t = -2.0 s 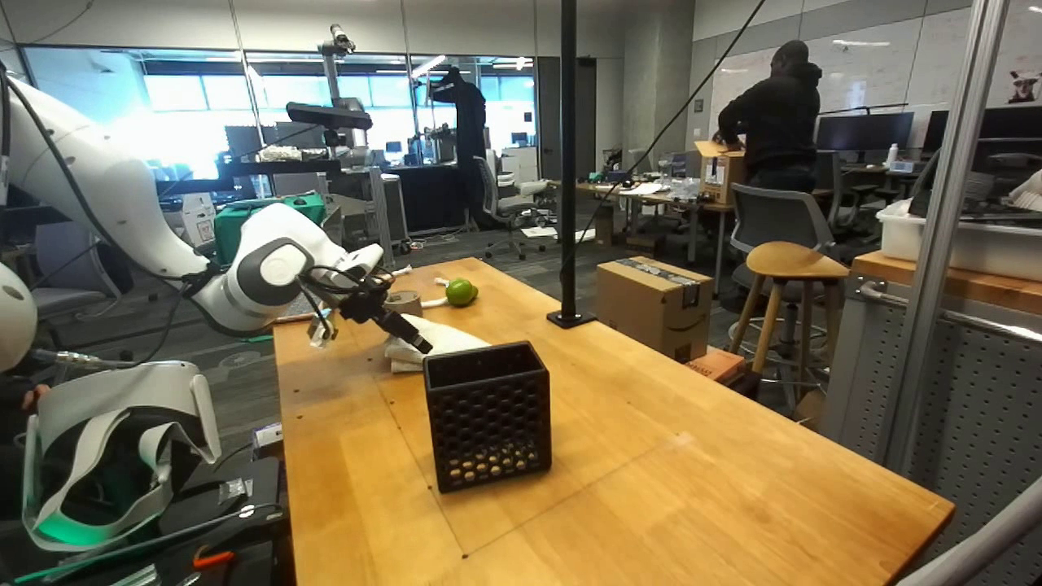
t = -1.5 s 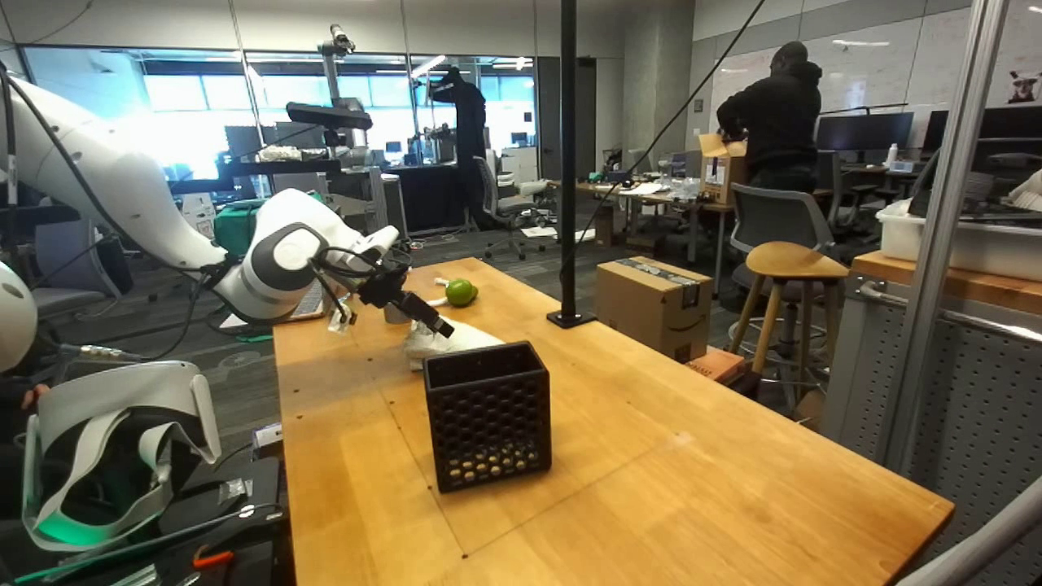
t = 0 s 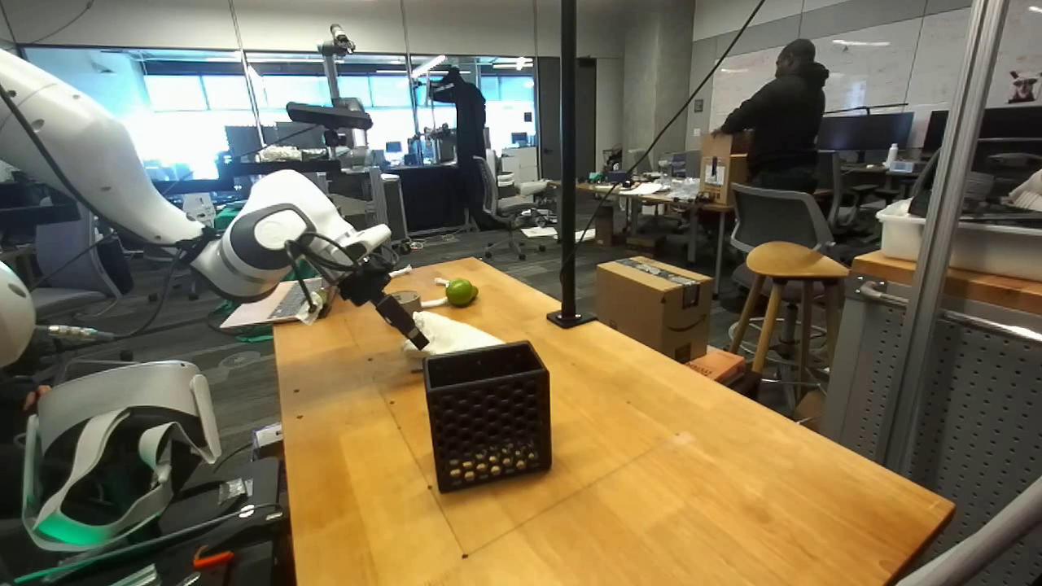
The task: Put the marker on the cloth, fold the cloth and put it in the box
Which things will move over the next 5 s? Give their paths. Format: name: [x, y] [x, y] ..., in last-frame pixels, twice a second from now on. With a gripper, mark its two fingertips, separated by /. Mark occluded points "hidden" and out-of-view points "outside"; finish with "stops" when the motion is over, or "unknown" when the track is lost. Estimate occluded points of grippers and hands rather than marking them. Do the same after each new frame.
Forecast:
white cloth: [449, 345] [448, 345] [446, 345] [447, 345] [448, 345] [453, 342] [464, 334] [479, 320] [502, 293] [529, 254] [557, 213]
gripper: [423, 344]/[414, 338] [431, 359]/[422, 351] [429, 362]/[418, 353] [431, 367]/[418, 357] [434, 372]/[427, 366] [433, 372]/[432, 371] [434, 366]/[432, 365] [469, 313]/[467, 312] [491, 281]/[489, 280] [511, 244]/[510, 243] [537, 199]/[536, 200]

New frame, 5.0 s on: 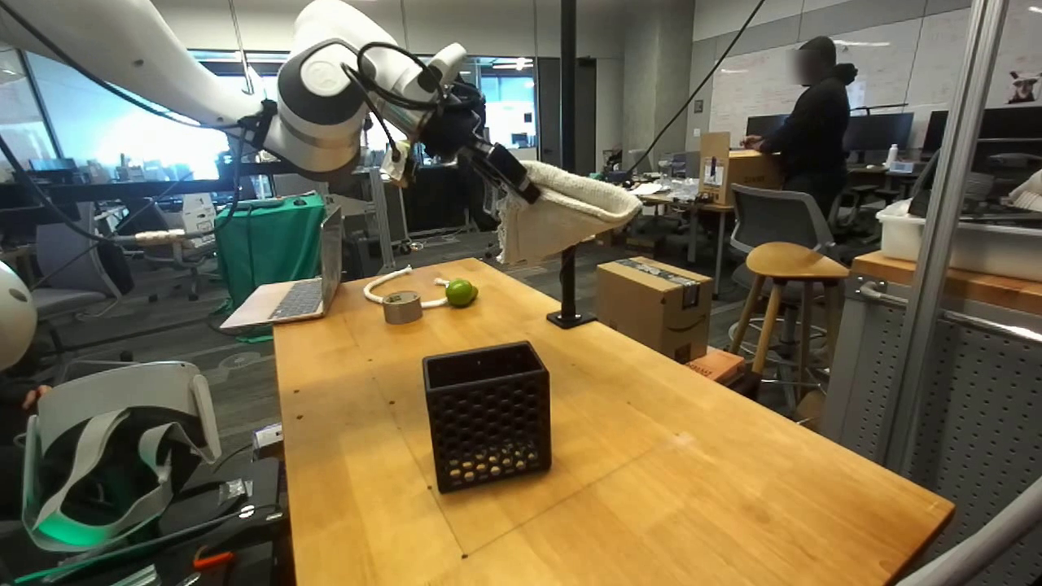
white cloth: [557, 213] [558, 210] [544, 192] [522, 200] [501, 247] [507, 276] [506, 306] [499, 314] [491, 297] [485, 307] [484, 325]
gripper: [537, 199]/[536, 200] [535, 199]/[534, 199] [536, 156]/[534, 159] [503, 168]/[500, 171] [494, 220]/[490, 222] [514, 242]/[510, 244] [508, 280]/[502, 282] [507, 290]/[502, 292] [501, 265]/[496, 268] [500, 277]/[494, 280] [496, 290]/[490, 293]

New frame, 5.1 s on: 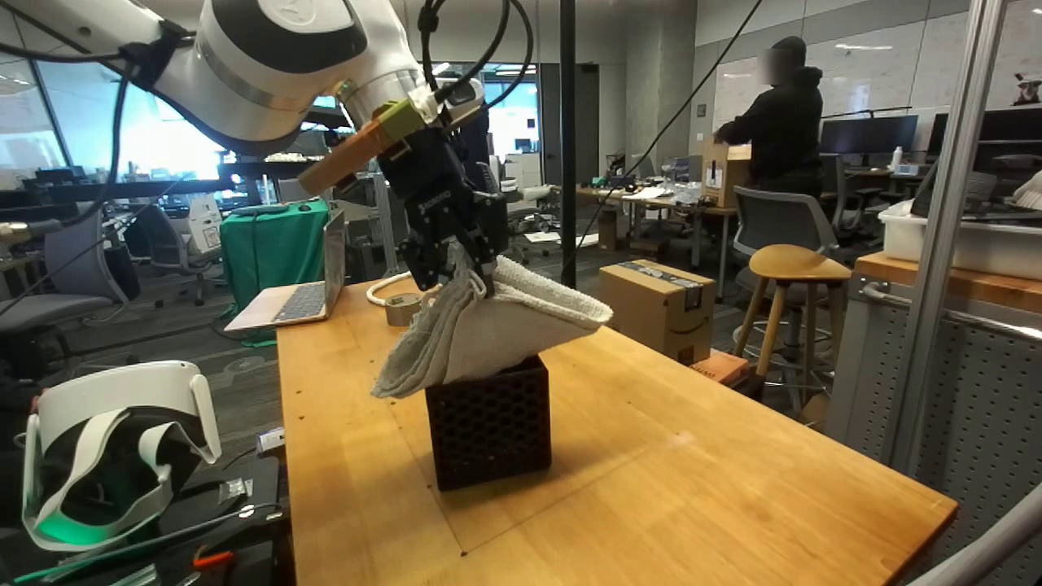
white cloth: [484, 327] [480, 335] [477, 339] [475, 342] [474, 345] [474, 343] [474, 341] [474, 344] stops
gripper: [492, 296]/[486, 299] [464, 327]/[458, 329] [456, 341]/[450, 343] [459, 340]/[447, 344] [478, 317]/[436, 331] [496, 290]/[451, 306] [494, 291]/[478, 297] [473, 306]/[470, 307] [464, 323]/[461, 324] [487, 319]/[483, 320] [496, 338]/[492, 339]

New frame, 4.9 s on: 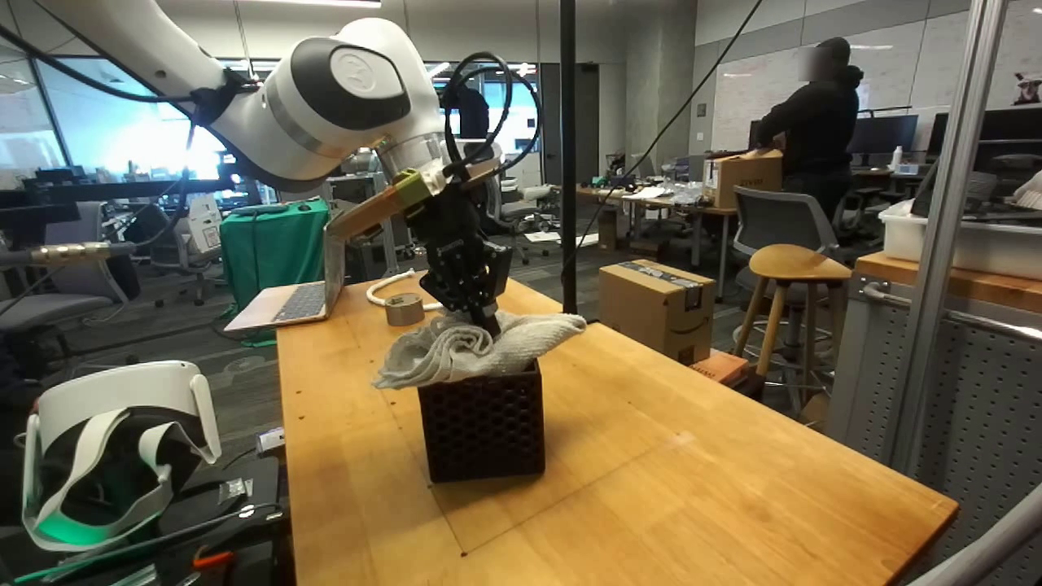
white cloth: [474, 348] [474, 358] [471, 359] [466, 360] [462, 364] [462, 369] [457, 361] [453, 352] [460, 340] [469, 332] [479, 330]
black mesh box: [480, 412] [483, 424] [481, 422] [479, 417] [476, 402] [472, 398] [469, 393] [469, 385] [479, 368] [486, 358] [494, 362]
gripper: [494, 335]/[490, 336] [496, 351]/[491, 353] [494, 356]/[489, 357] [486, 371]/[482, 372] [478, 378]/[474, 379] [478, 381]/[474, 381] [476, 384]/[472, 383] [470, 375]/[467, 373] [479, 356]/[477, 353] [487, 347]/[485, 345] [495, 334]/[493, 332]

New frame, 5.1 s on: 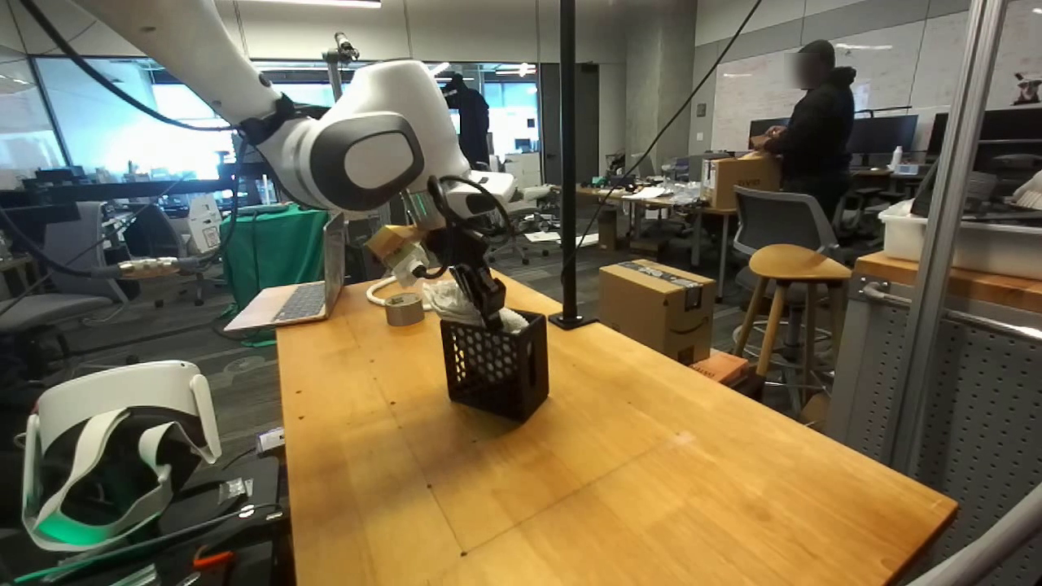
gripper: [496, 329]/[494, 328] [494, 299]/[492, 298] [483, 246]/[481, 245] [420, 272]/[418, 272] [373, 281]/[370, 281] [396, 290]/[394, 290] [436, 286]/[433, 286] [456, 279]/[454, 280] [459, 283]/[457, 284] [474, 284]/[471, 285] [485, 283]/[482, 284]

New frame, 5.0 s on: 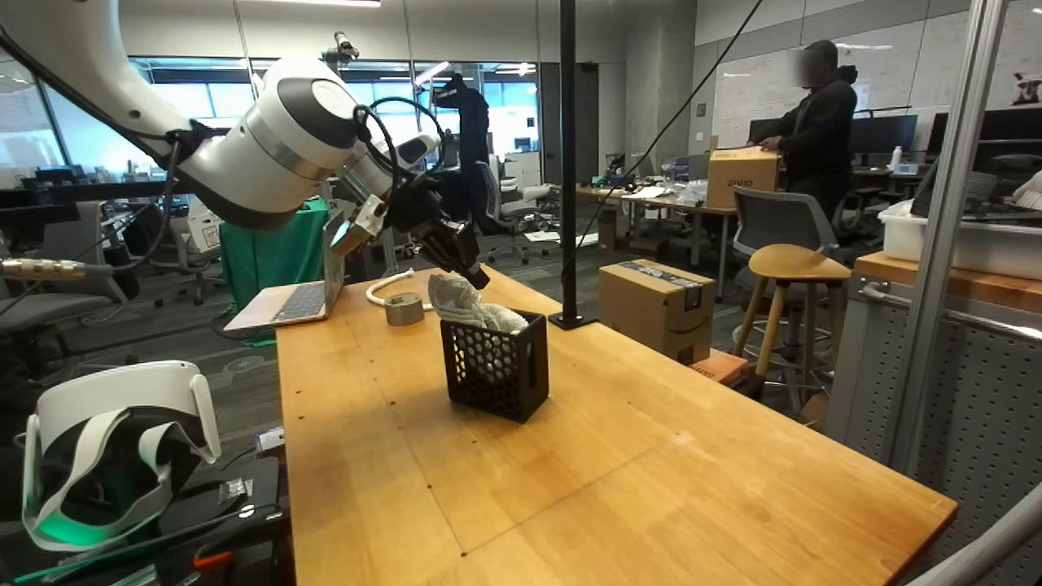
gripper: [485, 283]/[482, 284] [487, 271]/[483, 272] [481, 244]/[462, 250] [453, 251]/[426, 260] [439, 264]/[415, 272] [439, 283]/[431, 285] [447, 287]/[444, 288] [480, 259]/[477, 260] [481, 270]/[478, 272] [464, 248]/[461, 250] [457, 232]/[440, 244]

